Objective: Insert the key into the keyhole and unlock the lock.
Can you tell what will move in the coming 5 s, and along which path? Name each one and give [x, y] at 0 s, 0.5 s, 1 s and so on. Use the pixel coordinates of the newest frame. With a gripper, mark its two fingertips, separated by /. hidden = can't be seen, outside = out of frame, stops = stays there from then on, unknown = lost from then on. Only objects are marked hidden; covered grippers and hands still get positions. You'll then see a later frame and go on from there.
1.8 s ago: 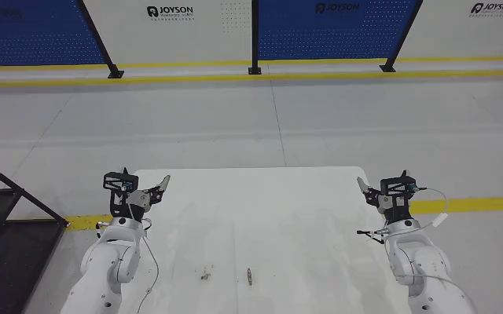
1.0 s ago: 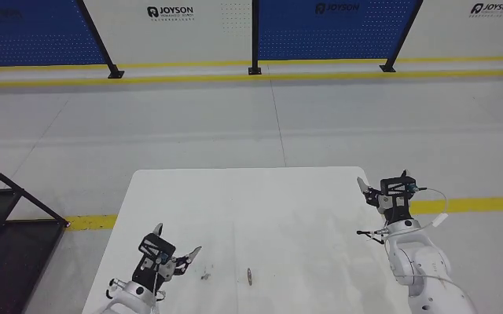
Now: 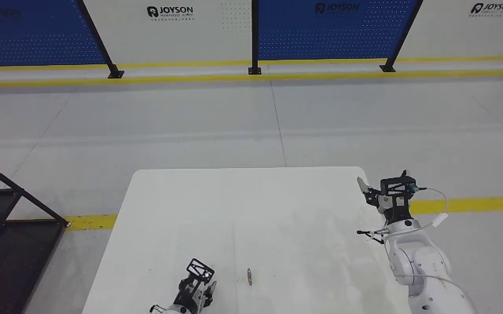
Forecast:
small silver key: hidden hidden hidden hidden hidden [200, 260] [189, 257] stops
robot's left gripper: [194, 269]/[219, 285] [200, 270]/[216, 280] [203, 271]/[213, 278] [206, 273]/[208, 274] [206, 272]/[207, 272] [205, 261]/[206, 261] [187, 256]/[187, 257] stops
robot's right gripper: [353, 178]/[404, 172] [353, 178]/[404, 172] [353, 178]/[404, 172] [353, 178]/[404, 172] [353, 178]/[404, 172] [353, 178]/[404, 172] [312, 225]/[352, 202] [259, 293]/[286, 250] [238, 303]/[264, 260] [233, 293]/[256, 262] [243, 273]/[244, 272]

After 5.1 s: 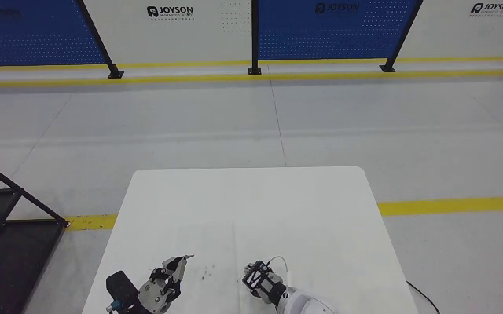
small silver key: [186, 257] [187, 257] [187, 257] [202, 245] [210, 241] [220, 237] [225, 235] [228, 234] [232, 232] [237, 233] [240, 241]
brass padlock: [250, 272] [261, 259] [273, 245] [256, 240] [251, 240] [251, 230] [249, 227] [247, 228] [244, 228] [250, 228] [251, 235]
robot's left gripper: [186, 257]/[187, 257] [186, 257]/[187, 257] [187, 256]/[188, 256] [194, 244]/[194, 244] [205, 239]/[205, 240] [213, 235]/[213, 235] [220, 231]/[220, 231] [223, 231]/[223, 231] [227, 232]/[227, 232] [218, 229]/[216, 251] [217, 241]/[215, 274]
robot's right gripper: [243, 270]/[244, 269] [266, 241]/[267, 240] [266, 242]/[266, 241] [250, 234]/[250, 234] [245, 235]/[245, 234] [246, 222]/[246, 221] [244, 221]/[244, 220] [241, 222]/[241, 221] [240, 223]/[240, 222] [245, 222]/[245, 222] [245, 230]/[245, 229]

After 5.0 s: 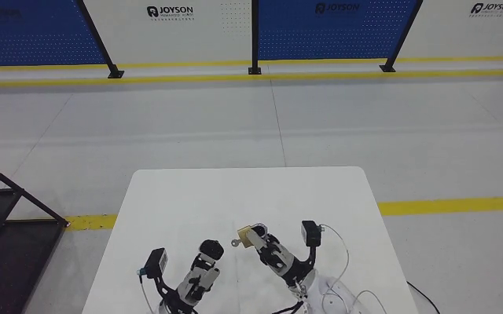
brass padlock: [251, 235] [246, 238] stops
robot's left gripper: [217, 241]/[215, 274] [227, 246]/[227, 263] [230, 246]/[230, 256] [230, 248]/[230, 249] [232, 248]/[232, 249] [230, 242]/[232, 257] [231, 246]/[232, 252] [230, 248]/[230, 248] [231, 245]/[231, 245] [233, 248]/[233, 248] [234, 251]/[235, 252]
robot's right gripper: [245, 230]/[245, 229] [239, 234]/[239, 233] [236, 236]/[237, 235] [236, 237]/[236, 237] [235, 240]/[235, 239] [236, 238]/[237, 238] stops

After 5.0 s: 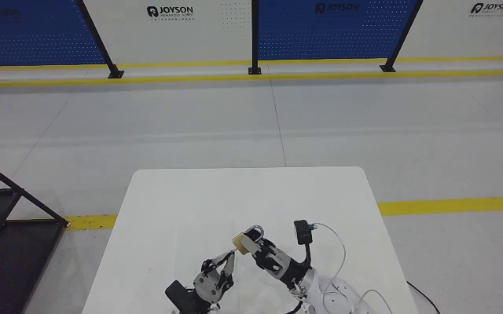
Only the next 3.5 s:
small silver key: [237, 249] [237, 249] [242, 249] [244, 251] [238, 262] [228, 272] [219, 277] [218, 277]
brass padlock: [247, 240] [248, 242] [252, 242] [253, 244] [245, 254] [233, 263] [221, 268] [222, 267]
robot's left gripper: [234, 251]/[235, 252] [212, 240]/[240, 266] [181, 241]/[211, 275] [172, 243]/[195, 274] [171, 240]/[193, 269] [148, 241]/[165, 265] stops
robot's right gripper: [239, 236]/[239, 236] [240, 237]/[240, 237] [246, 235]/[246, 235] [246, 242]/[246, 241] [241, 245]/[242, 245] [221, 267]/[221, 266] [212, 269]/[213, 268] [201, 277]/[226, 259]

